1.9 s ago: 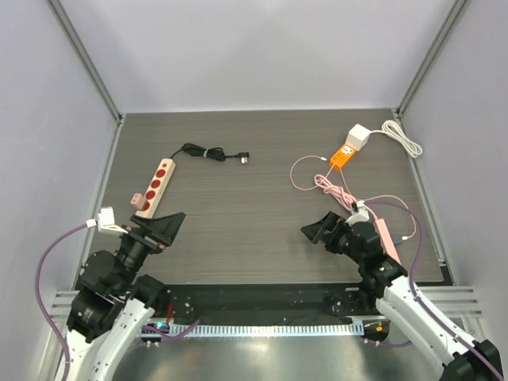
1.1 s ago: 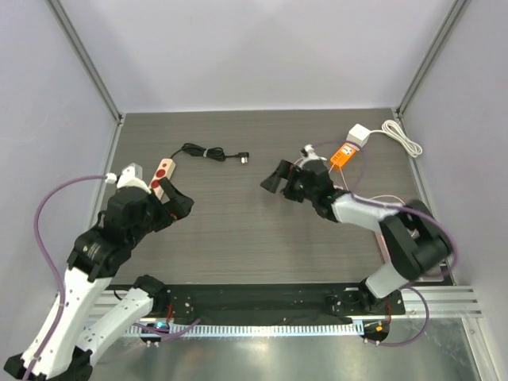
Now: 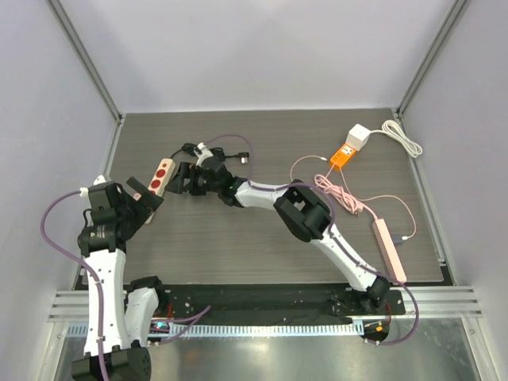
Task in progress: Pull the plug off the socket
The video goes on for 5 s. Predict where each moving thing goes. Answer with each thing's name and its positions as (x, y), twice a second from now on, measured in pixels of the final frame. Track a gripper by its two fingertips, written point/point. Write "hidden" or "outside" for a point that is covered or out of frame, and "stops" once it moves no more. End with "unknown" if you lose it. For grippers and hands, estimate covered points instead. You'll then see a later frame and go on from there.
beige power strip with red sockets: (155, 190) (155, 190) (155, 190) (155, 190) (155, 190) (165, 192) stops
small pink plug: (138, 201) hidden hidden hidden hidden hidden (151, 204) stops
robot's left gripper: (142, 220)/(161, 198) (131, 215)/(152, 193) (128, 209)/(149, 187) (128, 209)/(150, 188) (129, 213)/(153, 194) (142, 218)/(164, 203) (147, 216)/(170, 203) (139, 213)/(163, 196) (138, 212)/(160, 193) (145, 211)/(162, 192) (146, 214)/(161, 198)
robot's right gripper: (166, 189)/(182, 189) (157, 182)/(171, 189) (153, 183)/(165, 191) (155, 183)/(165, 190) (158, 187)/(164, 191) (171, 189)/(176, 192) (182, 189)/(183, 189) (187, 191)/(190, 192) (182, 188)/(192, 190) stops

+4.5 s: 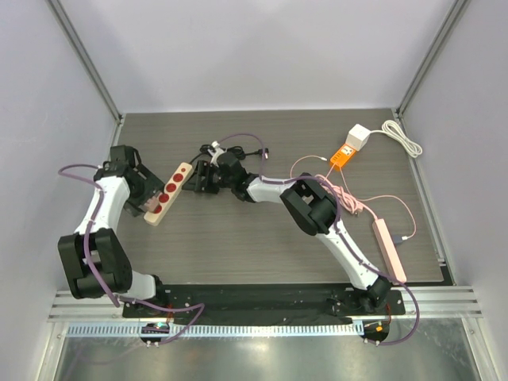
robot's left gripper: (145, 211)/(161, 192) (146, 214)/(161, 198) (148, 208)/(156, 199) (156, 210)/(163, 200) (158, 212)/(165, 202) (156, 214)/(163, 204) (152, 213)/(158, 202) (150, 216)/(156, 205) (144, 215)/(151, 204) stops
robot's right gripper: (183, 188)/(195, 189) (183, 187)/(195, 189) (181, 186)/(193, 188) (177, 189)/(189, 194) (175, 191)/(183, 196) (171, 193)/(176, 196) (168, 189)/(173, 192) (168, 193)/(173, 196) (164, 190)/(169, 194) stops

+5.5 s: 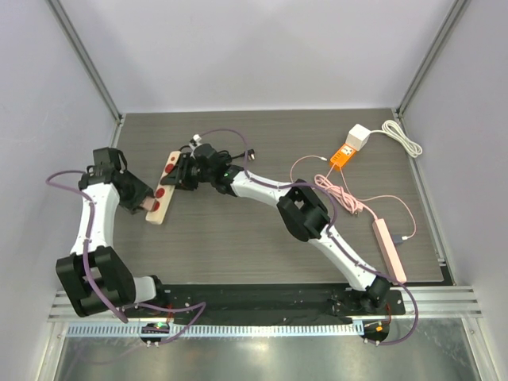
beige power strip with red sockets: (164, 187) (189, 187) (192, 185) (192, 186) (191, 188) (192, 189) (192, 190) (191, 190) stops
small pink plug: (148, 203) (178, 202) (183, 199) (183, 200) (183, 202) (186, 204) (187, 205) (184, 205) (180, 204) (179, 207) hidden
robot's left gripper: (144, 207)/(152, 197) (142, 193)/(142, 193) (145, 201)/(145, 201) (170, 211)/(185, 192) (171, 202)/(187, 193) (178, 204)/(191, 200) (186, 208)/(195, 205) (185, 206)/(192, 203) (177, 205)/(183, 202) (177, 206)/(184, 204) (172, 206)/(179, 205)
robot's right gripper: (165, 184)/(172, 187) (186, 186)/(192, 188) (187, 181)/(193, 184) (186, 183)/(192, 185) (185, 185)/(191, 187) (187, 187)/(192, 189) (187, 187)/(192, 190) (186, 187)/(192, 189) (184, 186)/(190, 188) stops

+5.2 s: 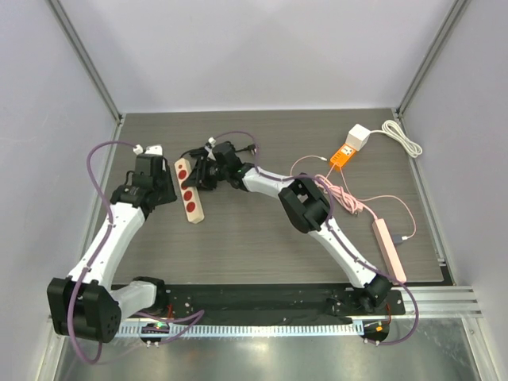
beige power strip with red sockets: (189, 190) (190, 191) (190, 191) (190, 191) (190, 191) (190, 191) (187, 190) (163, 185) (139, 185) (132, 188) (131, 189)
robot's left gripper: (165, 195)/(173, 194) (173, 193)/(180, 191) (204, 208)/(211, 206) (254, 226)/(260, 225) (236, 223)/(258, 219) (183, 186)/(209, 179) (183, 199)/(197, 195) (161, 190)/(173, 188) (125, 193)/(140, 191) (131, 177)/(156, 171) (173, 170)/(195, 162)
robot's right gripper: (185, 186)/(191, 189) (181, 184)/(193, 188) (212, 182)/(228, 184) (253, 164)/(270, 168) (252, 164)/(268, 168) (253, 164)/(268, 168) (254, 162)/(269, 167) (255, 161)/(269, 167) (254, 161)/(268, 166) (251, 164)/(270, 168) (298, 163)/(321, 171)

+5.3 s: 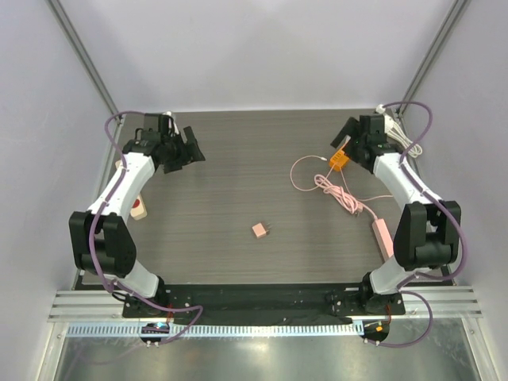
orange power strip: (346, 152) (346, 153) (344, 153) (342, 151) (333, 149) (312, 146) (290, 159) (282, 169) stops
white cube adapter: (358, 137) hidden hidden hidden hidden (316, 125) (291, 137) (282, 148) (283, 152) stops
robot's left gripper: (184, 167)/(204, 158) (193, 169)/(212, 160) (197, 168)/(215, 159) (197, 168)/(215, 160) (198, 171)/(216, 163) (199, 174)/(218, 165) (202, 176)/(220, 169) (219, 166)/(240, 160) (248, 148)/(271, 145) (254, 147)/(279, 146) (264, 146)/(289, 146)
robot's right gripper: (334, 144)/(356, 158) (336, 146)/(355, 161) (337, 148)/(354, 160) (337, 146)/(349, 153) (326, 146)/(338, 151) (306, 138)/(319, 141) (273, 153)/(287, 154) (270, 169)/(290, 168) (315, 142)/(335, 148) (325, 142)/(342, 150) (324, 141)/(342, 149)

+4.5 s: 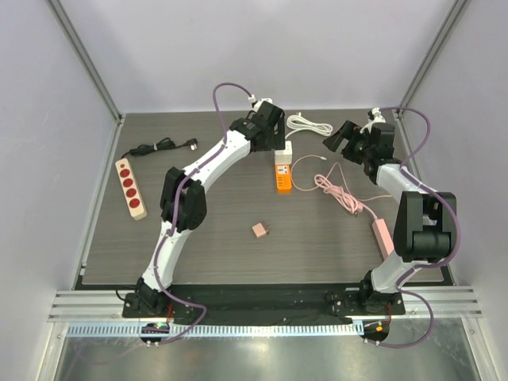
robot's left gripper: (254, 147)/(279, 146) (264, 146)/(289, 146) (270, 152)/(293, 151) (274, 153)/(289, 152) (275, 156)/(291, 155) (277, 157)/(292, 156) (278, 159)/(292, 158) (277, 158)/(291, 157) (271, 158)/(283, 154) (270, 161)/(283, 158) (265, 155)/(279, 151)
robot's right gripper: (325, 142)/(342, 150) (324, 141)/(342, 149) (322, 142)/(336, 150) (304, 146)/(315, 152) (293, 145)/(301, 155) (290, 140)/(297, 151) (286, 144)/(291, 150) (284, 151)/(284, 152) (285, 153)/(285, 153) (284, 152)/(287, 155) (304, 144)/(313, 152)

